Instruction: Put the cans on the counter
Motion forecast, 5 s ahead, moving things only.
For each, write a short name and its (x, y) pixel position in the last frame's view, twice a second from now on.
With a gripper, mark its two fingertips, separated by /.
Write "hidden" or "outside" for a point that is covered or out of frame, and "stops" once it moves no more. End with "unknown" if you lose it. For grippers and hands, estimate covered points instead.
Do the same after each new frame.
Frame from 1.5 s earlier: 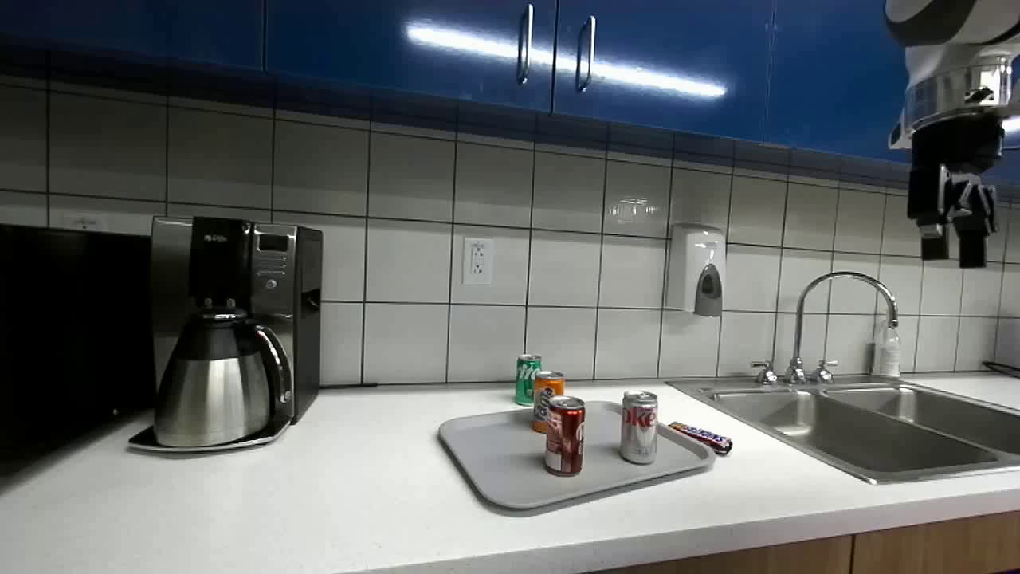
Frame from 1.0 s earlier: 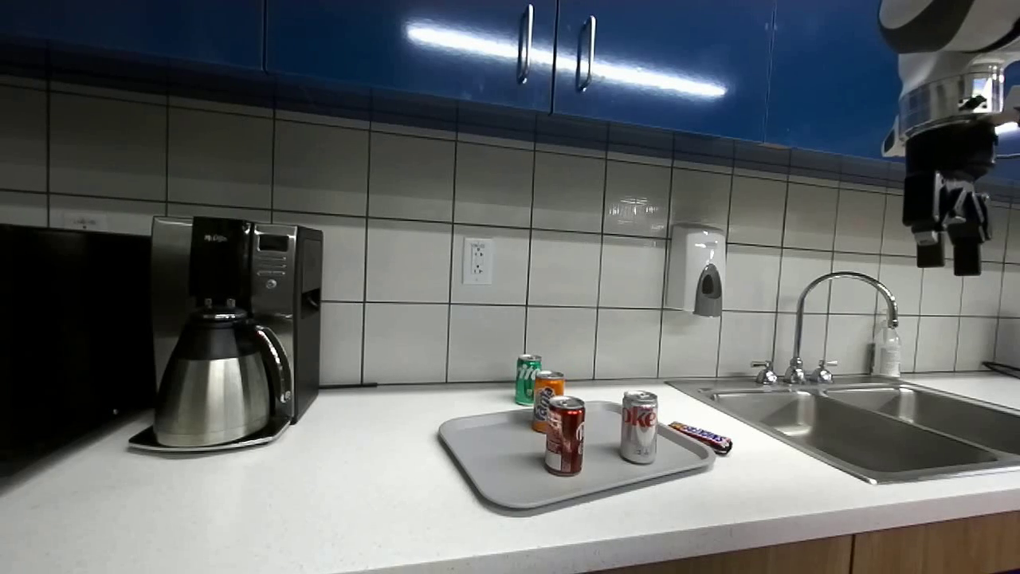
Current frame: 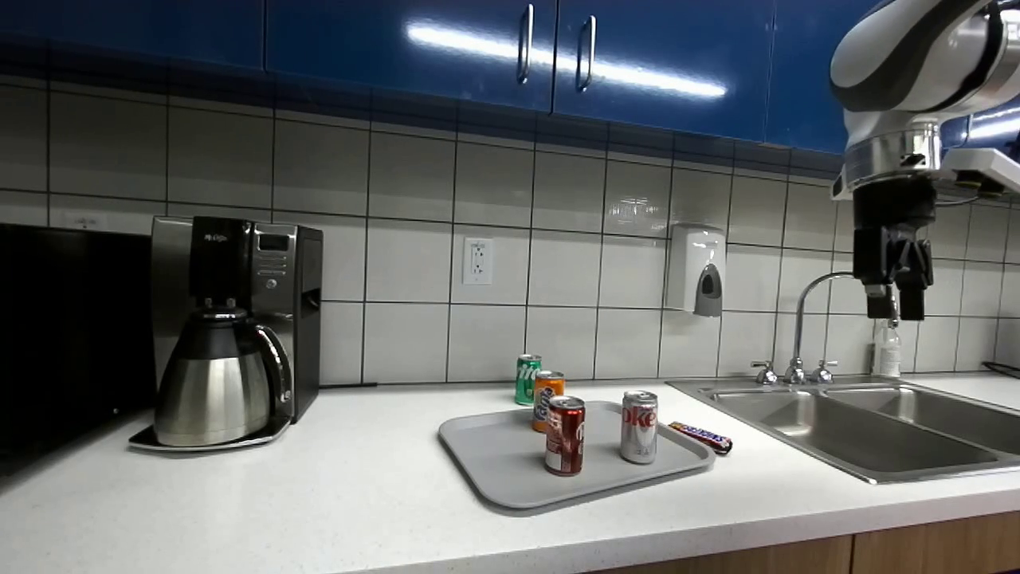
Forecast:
gripper: (909, 319)/(885, 319) (844, 346)/(816, 349) (777, 362)/(748, 369) (726, 369)/(695, 378) (706, 374)/(674, 383) (706, 375)/(674, 384) (697, 381)/(666, 392) (686, 390)/(655, 402) (678, 400)/(647, 412) (667, 402)/(635, 414) (658, 404)/(625, 416)

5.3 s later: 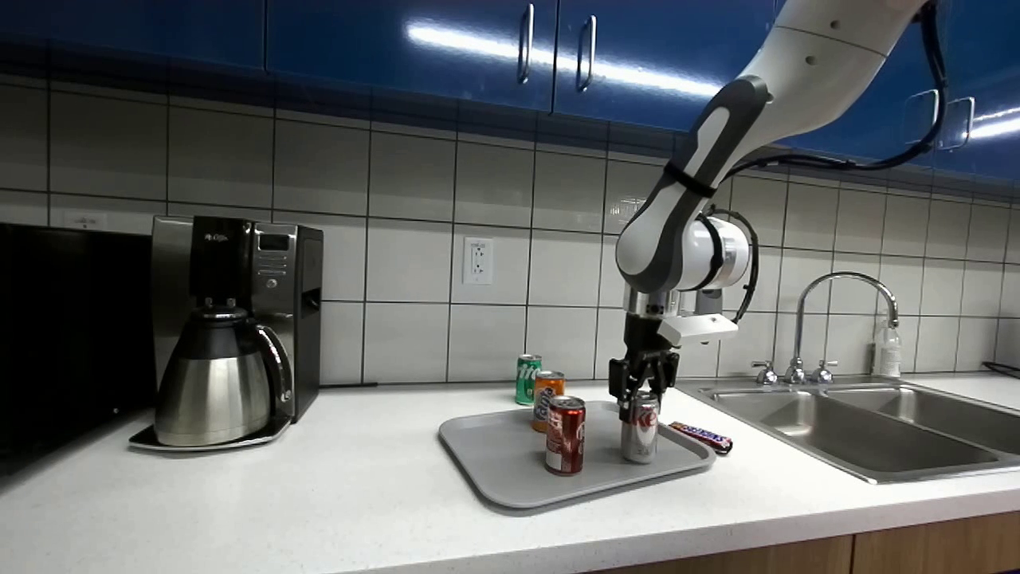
silver Diet Coke can: (639, 427) (642, 427) (675, 412) (713, 400) (751, 397) (767, 406) (769, 419) (770, 428) stops
gripper: (652, 412)/(627, 421) (651, 413)/(629, 421) (680, 399)/(657, 406) (727, 385)/(702, 391) (766, 385)/(740, 390) (779, 394)/(752, 399) (779, 406)/(754, 412) (782, 416)/(757, 423) (781, 416)/(755, 424) (784, 408)/(749, 419) (772, 386)/(740, 397)

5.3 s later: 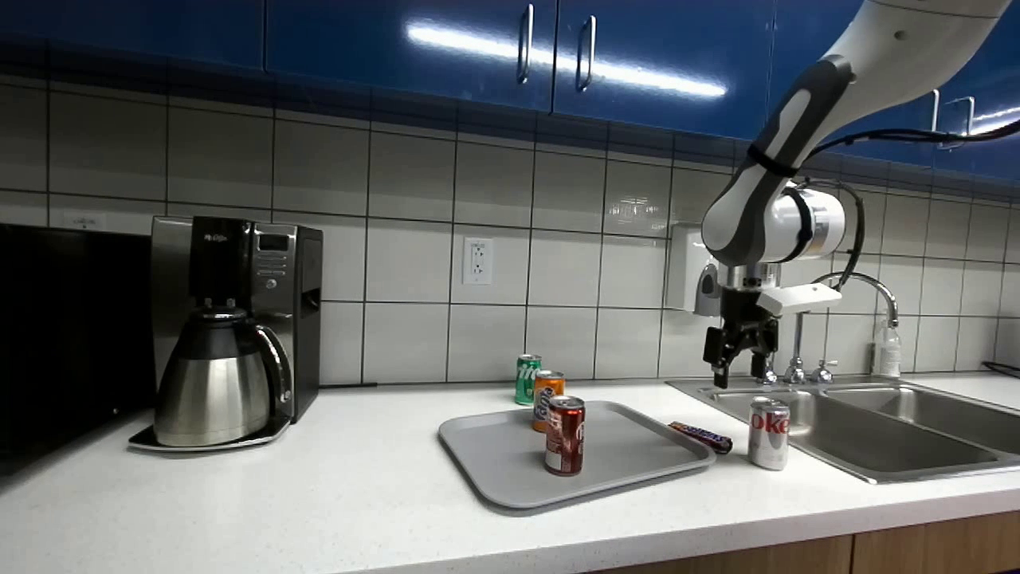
gripper: (754, 376)/(723, 387) (704, 369)/(672, 377) (660, 370)/(628, 378) (621, 372)/(588, 378) (597, 376)/(564, 382) (590, 391)/(558, 401) (587, 403)/(555, 416) (581, 406)/(548, 420) (578, 408)/(546, 422) (578, 409)/(547, 423) (573, 416)/(552, 426)

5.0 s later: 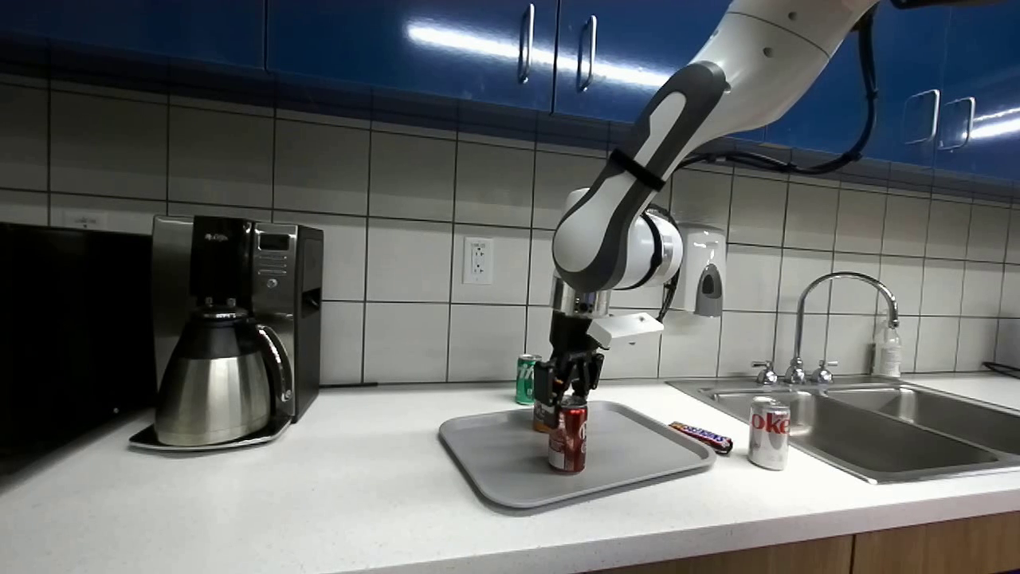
dark red soda can: (567, 435) (591, 414) (615, 393) (647, 383) (685, 382) (722, 380) (740, 386) (733, 398) (730, 404) stops
gripper: (573, 416)/(552, 426) (583, 410)/(561, 420) (614, 376)/(593, 384) (657, 363)/(635, 369) (701, 356)/(677, 361) (734, 365)/(710, 369) (751, 373)/(725, 376) (742, 387)/(717, 390) (740, 392)/(715, 394) (745, 392)/(712, 395) (745, 374)/(707, 377)

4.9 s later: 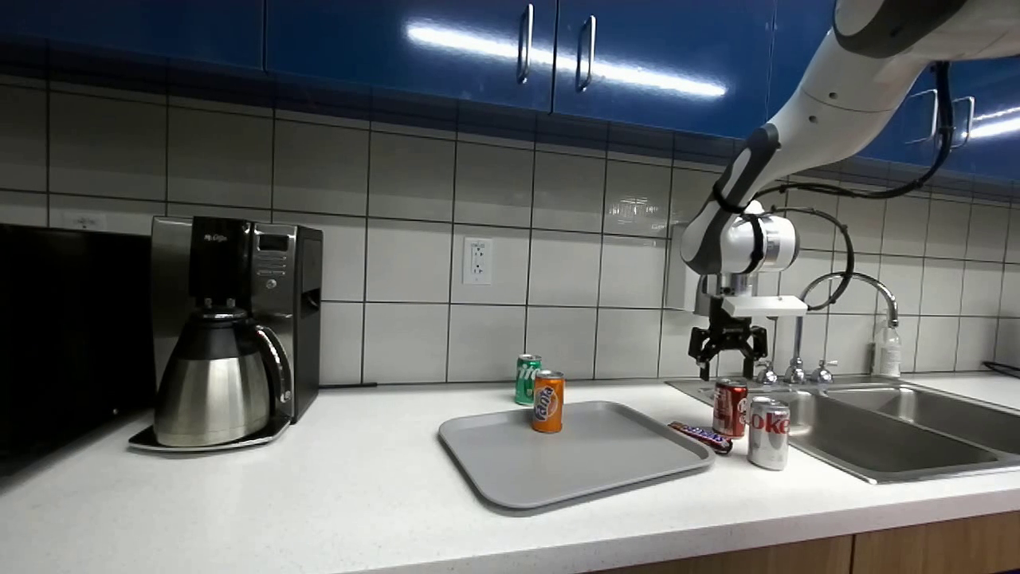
gripper: (746, 377)/(707, 381) (729, 358)/(693, 362) (691, 353)/(656, 356) (648, 351)/(615, 354) (612, 347)/(579, 351) (590, 352)/(557, 356) (576, 365)/(543, 371) (569, 375)/(536, 381) (568, 384)/(535, 391) (563, 392)/(535, 398) (560, 394)/(538, 399)

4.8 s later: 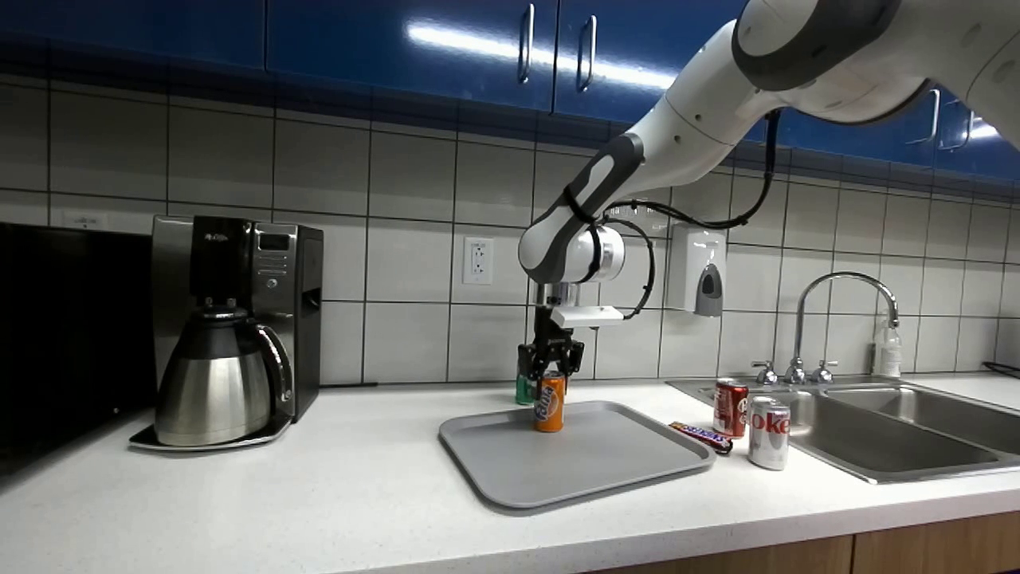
orange Fanta can: (550, 402) (553, 394) (576, 379) (601, 363) (627, 368) (653, 375) (669, 380) (669, 382) (669, 386) stops
gripper: (560, 394)/(538, 399) (563, 387)/(541, 392) (582, 368)/(560, 372) (611, 357)/(589, 361) (643, 356)/(621, 360) (674, 368)/(651, 372) (681, 375)/(658, 379) (679, 377)/(657, 381) (680, 380)/(658, 384) (680, 385)/(658, 389) (685, 378)/(653, 383)

